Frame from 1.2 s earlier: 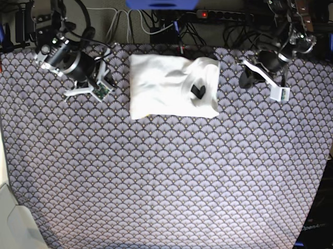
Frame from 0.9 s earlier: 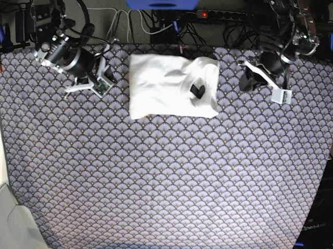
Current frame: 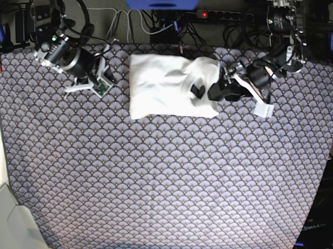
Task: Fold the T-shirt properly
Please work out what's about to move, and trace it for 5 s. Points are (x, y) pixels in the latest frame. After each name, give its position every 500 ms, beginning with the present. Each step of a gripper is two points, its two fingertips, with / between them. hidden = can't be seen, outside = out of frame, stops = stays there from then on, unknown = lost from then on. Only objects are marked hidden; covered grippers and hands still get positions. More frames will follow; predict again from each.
folded white T-shirt: (174, 87) (174, 87) (174, 87) (174, 87) (171, 87) (167, 97) (162, 114) (156, 115) (146, 117) (143, 118) (141, 118)
robot's left gripper: (224, 99)/(209, 97) (214, 97)/(200, 95) (215, 94)/(201, 93) (214, 95)/(202, 96) (202, 95)/(199, 95) (201, 113)/(198, 113) (183, 129)/(180, 128) (177, 144)/(174, 142) (152, 146)/(149, 144) (139, 143)/(137, 140) (133, 145)/(131, 141)

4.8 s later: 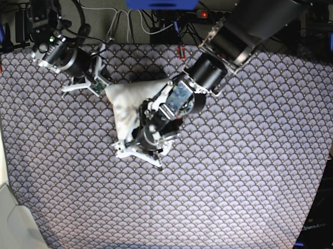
robot's left gripper: (138, 145)/(137, 141) (131, 148)/(128, 142) (132, 174)/(120, 144) (213, 184)/(186, 163) (267, 127)/(238, 112) (267, 117)/(238, 102) (265, 105)/(237, 89) (261, 77)/(234, 61) (266, 68)/(237, 55) (262, 60)/(232, 47) (294, 47)/(264, 41)
robot's right gripper: (111, 81)/(110, 82) (111, 81)/(110, 82) (111, 82)/(110, 83) (111, 96)/(110, 97) (135, 116)/(134, 117) (134, 93)/(133, 93) (140, 127)/(139, 128) (157, 148)/(156, 148) (153, 157)/(152, 157) (152, 106)/(151, 107) (86, 48)/(85, 49)

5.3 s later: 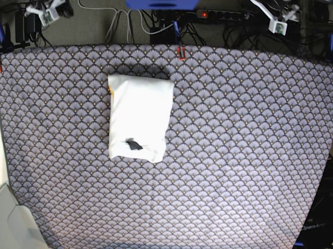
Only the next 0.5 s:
robot's left gripper: (272, 22)/(244, 15) outside
robot's right gripper: (72, 14)/(72, 14) outside

